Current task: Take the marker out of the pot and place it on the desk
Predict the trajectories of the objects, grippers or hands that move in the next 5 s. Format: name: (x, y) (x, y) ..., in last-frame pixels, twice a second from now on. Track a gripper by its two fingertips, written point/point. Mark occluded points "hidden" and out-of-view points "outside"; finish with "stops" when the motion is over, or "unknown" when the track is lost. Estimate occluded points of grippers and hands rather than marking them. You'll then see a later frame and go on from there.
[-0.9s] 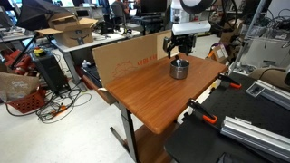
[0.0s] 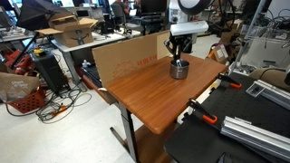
black and white marker: (179, 65) (175, 54) (170, 42) (166, 59) (164, 76) (162, 81) (162, 83) stops
gripper: (178, 58)/(175, 58) (177, 52)/(174, 52) (170, 30)/(166, 30) (164, 49)/(160, 49) (160, 66)/(157, 67) (158, 74)/(154, 75) (157, 78)/(154, 79) (160, 75)/(150, 80) (160, 72)/(145, 79) (156, 59)/(139, 65) (163, 52)/(145, 59)

